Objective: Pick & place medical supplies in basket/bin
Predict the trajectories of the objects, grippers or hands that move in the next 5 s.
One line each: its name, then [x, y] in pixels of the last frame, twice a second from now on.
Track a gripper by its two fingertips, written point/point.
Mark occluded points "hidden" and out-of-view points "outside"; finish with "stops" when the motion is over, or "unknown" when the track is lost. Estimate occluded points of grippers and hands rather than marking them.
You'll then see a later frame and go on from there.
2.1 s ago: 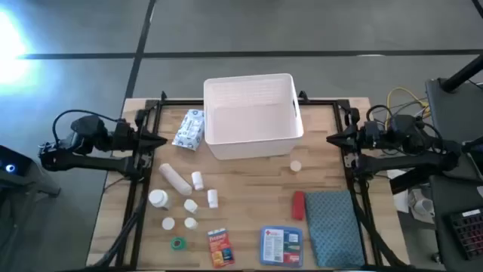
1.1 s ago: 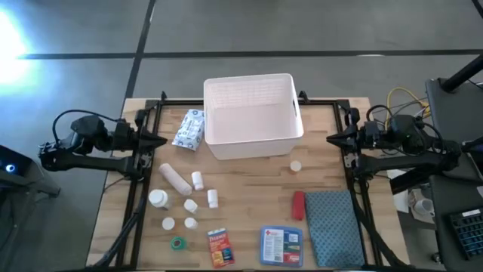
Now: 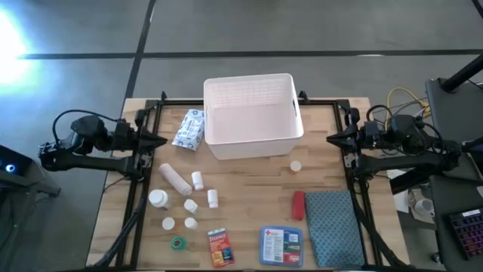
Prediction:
robot's left gripper: [178, 144]/[178, 144] [178, 144]/[178, 144] [178, 144]/[178, 144] [179, 148]/[179, 148] [186, 150]/[186, 150] [186, 152]/[186, 152] [186, 153]/[186, 153] [194, 157]/[193, 158] stops
robot's right gripper: [325, 140]/[325, 139] [325, 139]/[324, 139] [322, 129]/[321, 128] [297, 137]/[297, 137] [283, 143]/[283, 143] [280, 142]/[280, 142] [279, 146]/[279, 146] [275, 164]/[275, 163] [296, 192]/[301, 190] [299, 178]/[306, 174] [294, 174]/[304, 164]

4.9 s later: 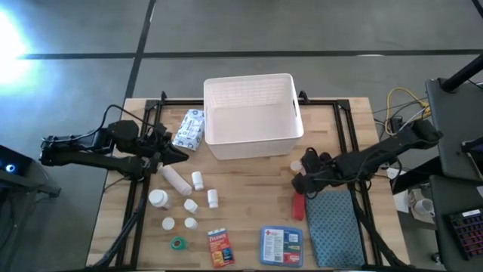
orange pill bottle with white cap: [295, 167] [295, 167] [295, 167] [295, 167] [295, 167] hidden hidden [269, 144] hidden hidden hidden
robot's left gripper: [190, 158]/[190, 159] [193, 157]/[192, 158] [196, 160]/[196, 161] [196, 159]/[197, 160] [196, 159]/[197, 160] [196, 159]/[197, 160] [196, 159]/[196, 160] [196, 163]/[196, 163] [198, 163]/[198, 164] [199, 155]/[201, 159] [201, 156]/[203, 160]
robot's right gripper: [294, 176]/[304, 167] [294, 177]/[304, 163] [291, 173]/[301, 160] [289, 171]/[300, 159] [290, 170]/[299, 161] [290, 168]/[296, 163] [283, 168]/[289, 163] [267, 145]/[272, 139] [258, 114]/[265, 109] [253, 110]/[266, 100] [260, 116]/[271, 102]

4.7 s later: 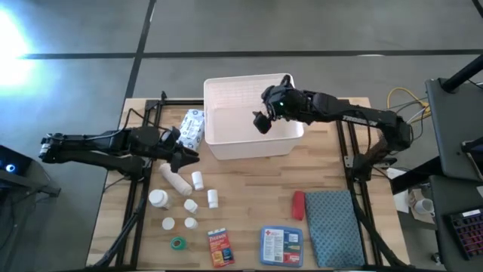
orange pill bottle with white cap: hidden hidden hidden [268, 116] [269, 115] [275, 113] stops
white plastic basket: [252, 116] [252, 116] [252, 116] [252, 116] [255, 116] [266, 116] [272, 116] stops
small white bottle: hidden hidden hidden hidden hidden hidden hidden [217, 107] [217, 108] [216, 109] [213, 97]
robot's left gripper: [199, 155]/[201, 159] [200, 153]/[203, 157] [191, 156]/[196, 160] [192, 145]/[198, 149] [194, 111]/[200, 111] [218, 107]/[223, 107] [216, 105]/[218, 111] [214, 102]/[216, 108] [212, 111]/[213, 116] [212, 109]/[213, 112] [210, 101]/[210, 103]
robot's right gripper: [255, 111]/[267, 98] [270, 127]/[282, 113] [287, 158]/[299, 146] [300, 179]/[313, 168] [312, 169]/[328, 164] [310, 166]/[325, 161] [307, 177]/[319, 166] stops

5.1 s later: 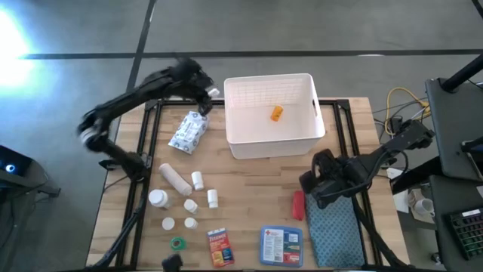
small white bottle: [212, 94] [244, 97] [255, 138] hidden hidden hidden hidden hidden hidden hidden hidden
red bandage roll: [298, 205] [298, 205] [298, 205] [297, 205] [296, 205] [295, 204] [290, 165] [280, 124] [269, 123] [264, 138] [266, 137]
robot's left gripper: [211, 96]/[212, 97] [246, 100]/[247, 104] [248, 97]/[252, 107] [235, 98]/[238, 111] [221, 105]/[224, 117] [211, 105]/[215, 118] [212, 102]/[216, 115] [196, 103]/[204, 112] [190, 110]/[200, 117] [194, 106]/[203, 113] [195, 106]/[204, 113]
robot's right gripper: [306, 174]/[320, 167] [305, 169]/[319, 161] [313, 189]/[328, 184] [294, 204]/[308, 204] [288, 209]/[303, 208] [290, 210]/[301, 209] [283, 176]/[284, 175] [285, 111]/[289, 110] [277, 109]/[290, 101] [288, 121]/[298, 110] [297, 124]/[307, 110]

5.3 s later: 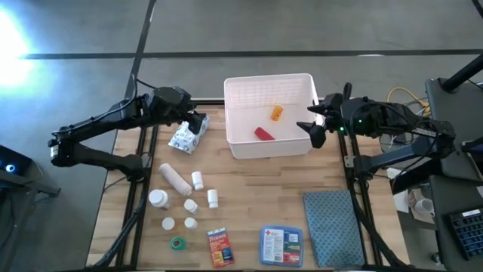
blue first aid kit: [281, 246] [281, 246] [281, 246] [281, 246] [281, 246] [277, 246] [272, 245] [263, 241] [246, 231] stops
robot's left gripper: [197, 107]/[206, 114] [202, 111]/[212, 118] [205, 114]/[214, 122] [199, 129]/[206, 137] [214, 176]/[219, 188] [220, 198]/[225, 211] [214, 215]/[217, 228] [210, 221]/[214, 235] [212, 227]/[218, 238] [221, 241]/[229, 248] [236, 252]/[246, 254]
robot's right gripper: [297, 123]/[307, 110] [298, 125]/[308, 112] [302, 152]/[312, 144] [298, 188]/[307, 180] [294, 220]/[300, 211] [297, 248]/[306, 241] [288, 268]/[298, 259] [264, 263]/[274, 254] [260, 237]/[269, 225] [264, 227]/[270, 212] [267, 222]/[266, 207]

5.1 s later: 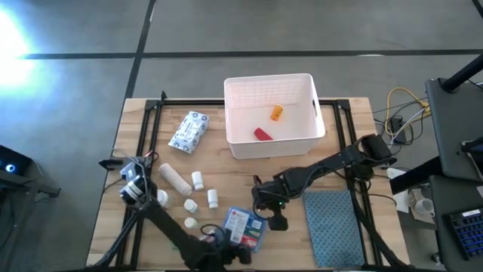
blue first aid kit: [244, 230] [244, 227] [247, 225] [249, 220] [248, 218] [249, 215] [250, 213] [253, 210] [257, 207] stops
robot's left gripper: [239, 248]/[249, 249] [239, 250]/[250, 251] [232, 243]/[243, 243] [230, 227]/[241, 228] [228, 231]/[239, 232] [233, 230]/[244, 230] [232, 227]/[243, 227] [236, 220]/[246, 220] [240, 218]/[251, 219] stops
robot's right gripper: [270, 225]/[267, 210] [275, 224]/[271, 209] [269, 223]/[265, 209] [267, 222]/[265, 208] [266, 220]/[271, 209] [263, 216]/[268, 207] [264, 217]/[268, 208] [267, 221]/[269, 212] [264, 218]/[269, 209] [270, 214]/[275, 205] [272, 214]/[274, 208]

